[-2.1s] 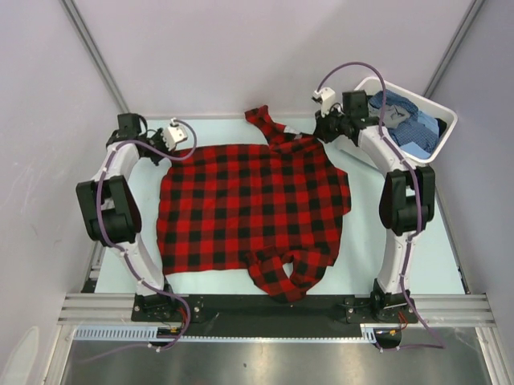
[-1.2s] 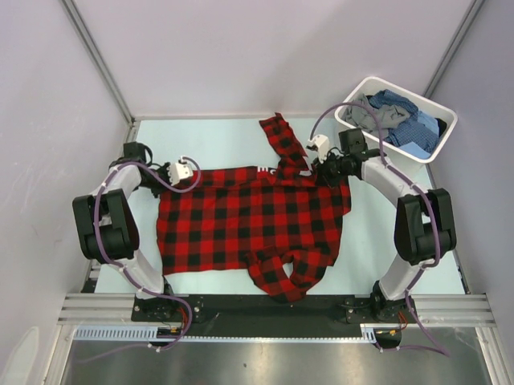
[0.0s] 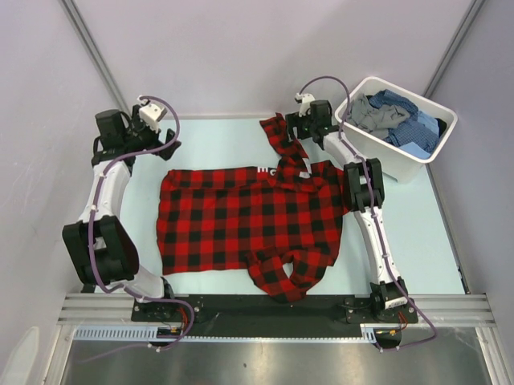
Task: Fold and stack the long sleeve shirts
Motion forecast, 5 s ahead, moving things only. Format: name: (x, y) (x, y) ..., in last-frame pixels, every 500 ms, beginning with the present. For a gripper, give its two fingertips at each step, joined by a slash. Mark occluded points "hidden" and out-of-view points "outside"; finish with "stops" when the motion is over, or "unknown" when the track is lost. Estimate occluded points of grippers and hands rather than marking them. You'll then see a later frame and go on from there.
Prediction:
robot's left gripper: (159, 127)/(180, 142) (151, 115)/(174, 125) (165, 113)/(184, 122) (213, 161)/(225, 181) (229, 193)/(239, 214) (194, 172)/(215, 191) (203, 195)/(220, 216) (239, 188)/(249, 215) (256, 169)/(263, 196) (263, 202)/(263, 202) (271, 231)/(271, 231)
robot's right gripper: (284, 135)/(301, 129) (288, 131)/(288, 131) (275, 137)/(275, 137) (295, 228)/(295, 228) (296, 232)/(295, 211) (290, 249)/(281, 233) (278, 218)/(278, 218) (271, 189)/(271, 189) (265, 186)/(265, 186) (266, 210)/(268, 180) (305, 188)/(318, 164)

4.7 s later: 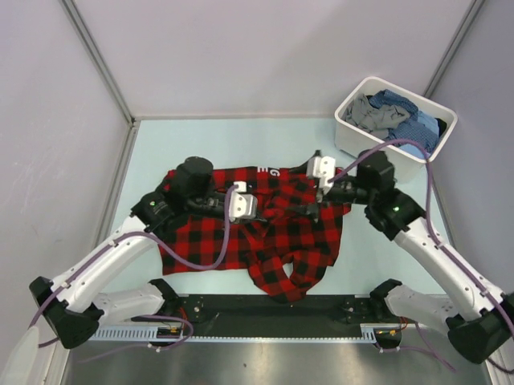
robot's left gripper: (267, 218)/(267, 218) (271, 232)/(271, 232) (277, 216)/(277, 216) (299, 211)/(299, 211) (264, 180)/(264, 180) (223, 170)/(223, 170) (204, 186)/(204, 186) (194, 197)/(194, 197) (171, 177)/(187, 185) (172, 168)/(184, 177) (173, 176)/(176, 178)
robot's right gripper: (285, 207)/(290, 173) (305, 185)/(318, 165) (289, 171)/(295, 168) (270, 179)/(272, 178) (280, 191)/(288, 190) (300, 180)/(311, 176) (301, 187)/(312, 183) (301, 189)/(311, 184) (304, 176)/(313, 167) (304, 166)/(313, 153) (310, 175)/(314, 166)

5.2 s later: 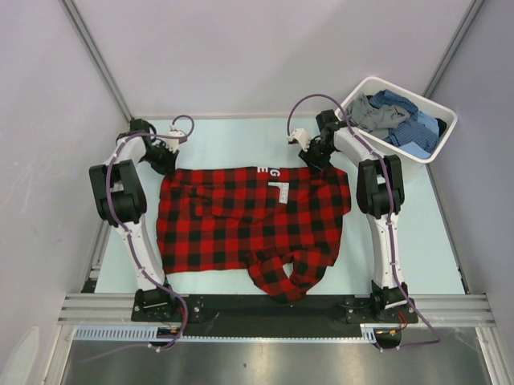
red and black plaid shirt: (255, 221) (255, 216) (255, 216) (255, 214) (254, 205) (253, 201) stops
robot's left gripper: (175, 174)/(175, 174) (170, 161)/(176, 165) (172, 161)/(181, 167) (175, 168)/(175, 168) (165, 141)/(174, 146) (215, 185)/(221, 202) (252, 225)/(258, 240) (256, 233)/(258, 236) (269, 216)/(269, 216) (280, 232)/(280, 232) (279, 243)/(278, 243)
robot's right gripper: (312, 173)/(313, 170) (311, 163)/(311, 163) (311, 163)/(311, 163) (311, 161)/(311, 161) (306, 150)/(317, 134) (309, 204)/(316, 188) (323, 227)/(332, 219) (322, 221)/(331, 214) (312, 198)/(321, 187) (291, 213)/(291, 185) (280, 246)/(271, 217)

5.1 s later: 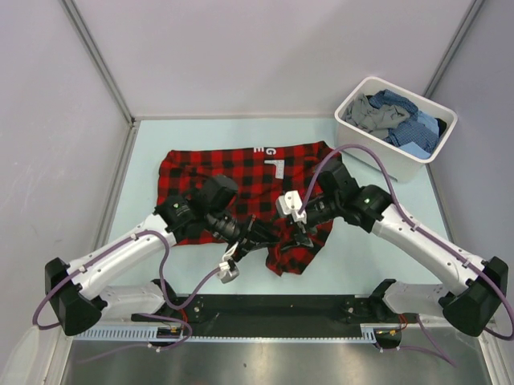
red and black plaid shirt: (253, 198) (253, 198) (251, 195) (251, 190) (252, 187) (255, 181) (258, 174) (256, 172) (256, 173) (252, 175) (250, 177)
robot's left gripper: (278, 243)/(278, 244) (272, 239)/(264, 249) (215, 203)/(220, 229) (184, 241)/(188, 262) (171, 233)/(174, 246) (170, 220)/(170, 220) (170, 187)/(170, 187) (172, 182)/(172, 182) (173, 180)/(174, 184) (175, 123)/(193, 136) (178, 147)/(198, 146)
robot's right gripper: (279, 247)/(271, 222) (286, 223)/(286, 223) (308, 168)/(308, 168) (314, 140)/(314, 140) (314, 132)/(314, 132) (307, 114)/(307, 114) (304, 77)/(304, 77) (285, 77)/(285, 77) (282, 78)/(282, 78) (260, 118)/(260, 118) (240, 128)/(240, 128)

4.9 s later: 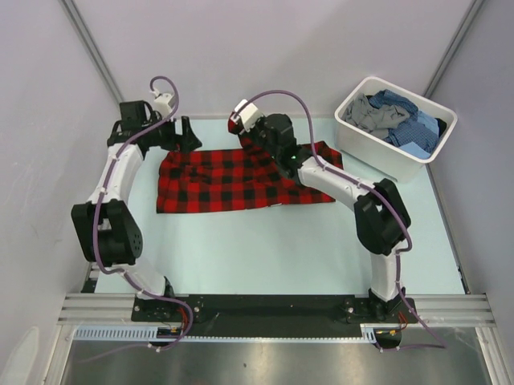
robot's left gripper: (181, 139)/(200, 143) (160, 156)/(180, 152) (152, 169)/(174, 165) (167, 177)/(183, 176) (193, 166)/(206, 165) (190, 192)/(200, 181) (192, 194)/(198, 177) (195, 201)/(199, 192) (208, 166)/(208, 166) (195, 182)/(195, 182) (191, 171)/(191, 171)
robot's right gripper: (249, 123)/(249, 123) (223, 146)/(223, 146) (204, 174)/(213, 167) (237, 162)/(250, 147) (245, 165)/(248, 164) (216, 175)/(219, 175) (212, 200)/(214, 200) (210, 202)/(215, 198) (272, 153)/(283, 149) (291, 174)/(300, 171) (301, 175)/(309, 173)

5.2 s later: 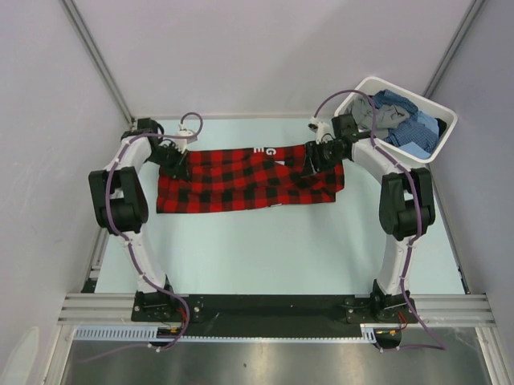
red and black plaid shirt: (249, 178) (249, 178) (249, 178) (248, 179) (244, 186) (236, 188) (235, 188) (235, 188) (234, 189) (234, 189) (226, 187)
robot's left gripper: (188, 177)/(188, 177) (174, 172)/(183, 179) (169, 192)/(175, 206) (167, 205)/(168, 208) (168, 234)/(168, 237) (182, 167)/(188, 176) (174, 162)/(181, 168) (169, 179)/(172, 182) (167, 182)/(172, 187) (170, 185)/(174, 189) (169, 196)/(169, 196)
robot's right gripper: (301, 176)/(309, 174) (305, 188)/(311, 187) (315, 191)/(321, 190) (315, 202)/(321, 199) (304, 184)/(309, 181) (313, 167)/(326, 167) (314, 191)/(321, 193) (306, 181)/(312, 182) (303, 183)/(319, 188) (311, 186)/(311, 186) (302, 164)/(302, 164)

